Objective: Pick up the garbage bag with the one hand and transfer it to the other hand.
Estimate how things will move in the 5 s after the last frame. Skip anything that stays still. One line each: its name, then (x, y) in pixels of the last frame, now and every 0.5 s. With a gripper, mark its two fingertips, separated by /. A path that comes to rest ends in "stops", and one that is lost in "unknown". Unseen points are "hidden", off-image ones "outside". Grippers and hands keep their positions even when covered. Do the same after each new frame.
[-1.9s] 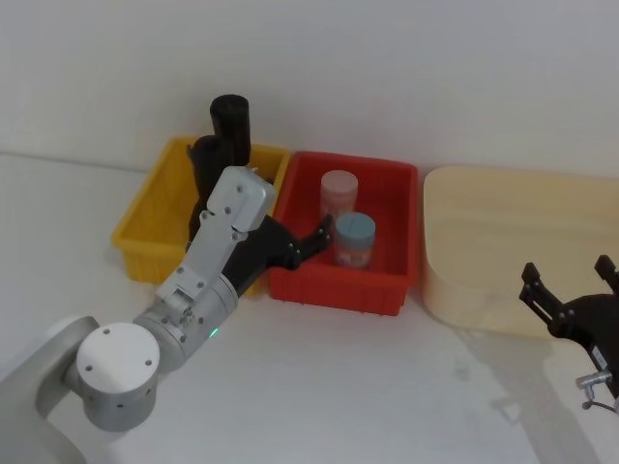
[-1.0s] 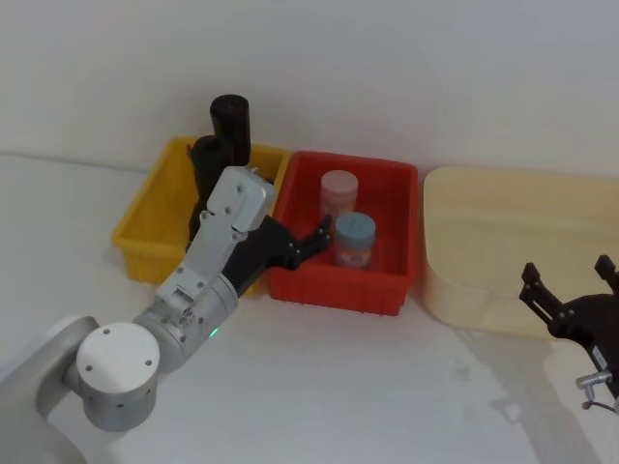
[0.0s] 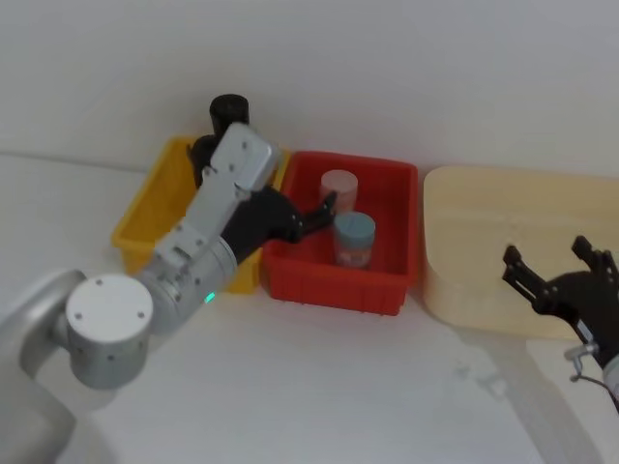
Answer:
left gripper: (332, 199)/(273, 160) (260, 163)/(203, 122) (204, 154)/(146, 117) (189, 165)/(135, 132) (205, 182)/(155, 147) (228, 182)/(183, 149) (234, 181)/(190, 149) (233, 179)/(188, 148) (229, 173)/(199, 152) (223, 168)/(205, 154) (223, 168)/(205, 154)
right gripper: (510, 254)/(580, 244) (447, 204)/(505, 192) (403, 181)/(457, 168) (380, 175)/(429, 162) (373, 184)/(422, 171) (383, 189)/(430, 177) (390, 192)/(435, 181) (398, 188)/(442, 178) (392, 189)/(436, 179) (367, 200)/(410, 188) (345, 217)/(389, 201)

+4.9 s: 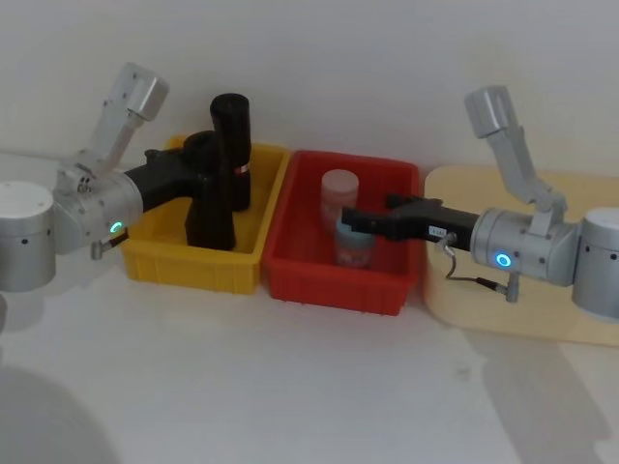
black garbage bag roll: (209, 191) (209, 191) (209, 191) (209, 191) (209, 191) (209, 191) (209, 191) (208, 188) (211, 151) (253, 115) (335, 109)
small jar with blue lid: (355, 240) (355, 240) (355, 240) (355, 240) (355, 240) (355, 240) (355, 239) (355, 237) (361, 212) (404, 182) (482, 173)
left gripper: (223, 168)/(205, 154) (223, 168)/(205, 154) (223, 168)/(205, 154) (223, 168)/(205, 154) (223, 168)/(205, 154) (223, 168)/(205, 154) (223, 167)/(205, 153) (223, 164)/(205, 150) (227, 125)/(206, 110) (270, 84)/(246, 69) (357, 75)/(333, 59)
right gripper: (345, 216)/(390, 201) (342, 224)/(388, 203) (340, 230)/(386, 206) (338, 236)/(384, 211) (336, 239)/(381, 214) (335, 238)/(376, 217) (338, 236)/(368, 219) (339, 233)/(366, 218) (346, 203)/(375, 186) (390, 171)/(421, 152) (468, 161)/(503, 143)

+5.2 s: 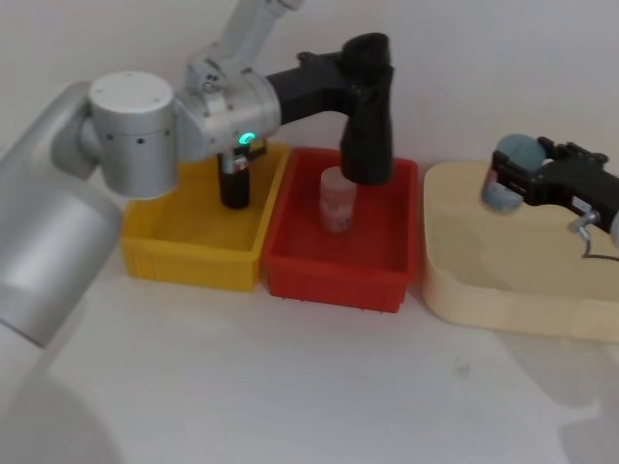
black garbage bag roll: (367, 111) (418, 124) (444, 129) (449, 130) stops
small jar with blue lid: (512, 174) (526, 202) (509, 242) (502, 238) stops
left gripper: (390, 76)/(367, 60) (445, 90)/(422, 72) (473, 95)/(452, 76) (479, 96)/(457, 77) stops
right gripper: (497, 161)/(534, 144) (519, 175)/(563, 159) (524, 183)/(586, 165) (526, 184)/(588, 167) (527, 184)/(589, 167) (527, 184)/(589, 167) (516, 177)/(574, 156) (488, 172)/(538, 148) (473, 169)/(524, 142) (458, 165)/(510, 135) (444, 162)/(495, 130)

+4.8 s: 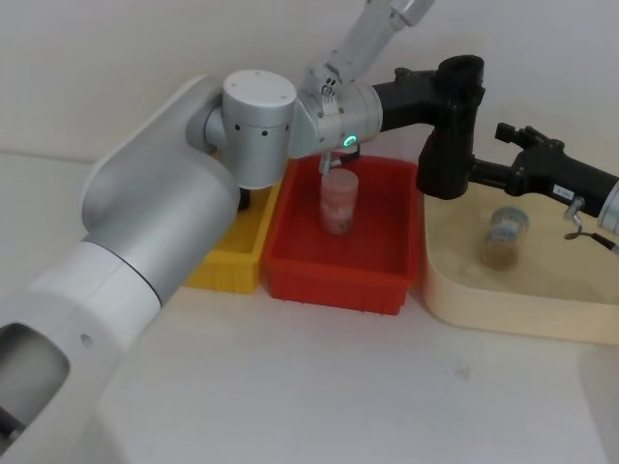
black garbage bag roll: (452, 129) (452, 128) (452, 128) (452, 126) (452, 126) (452, 125) (452, 125) (454, 124) (487, 116) (530, 148) (565, 206)
small jar with blue lid: (505, 238) (504, 237) (507, 238) (505, 236) (505, 236) (505, 236) (505, 236) (505, 236) (505, 236) (500, 236) (492, 234)
left gripper: (482, 95)/(459, 76) (482, 94)/(459, 76) (482, 94)/(459, 75) (483, 92)/(459, 73) (483, 92)/(459, 73) (483, 92)/(459, 73) (483, 92)/(459, 73) (489, 96)/(452, 71) (495, 101)/(445, 69) stops
right gripper: (449, 163)/(501, 131) (437, 159)/(487, 127) (428, 155)/(474, 125) (426, 149)/(469, 122) (425, 145)/(466, 119) (426, 143)/(462, 120) (427, 141)/(457, 121) (430, 140)/(457, 121) (463, 133)/(492, 116) (500, 135)/(536, 116) (527, 143)/(571, 123)

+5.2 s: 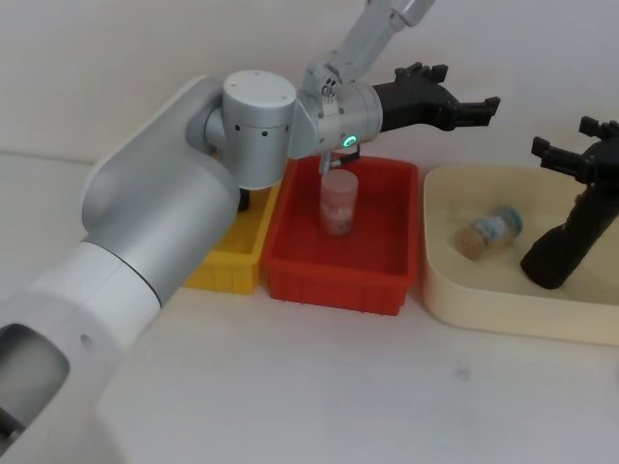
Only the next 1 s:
black garbage bag roll: (579, 230) (590, 275) (613, 279)

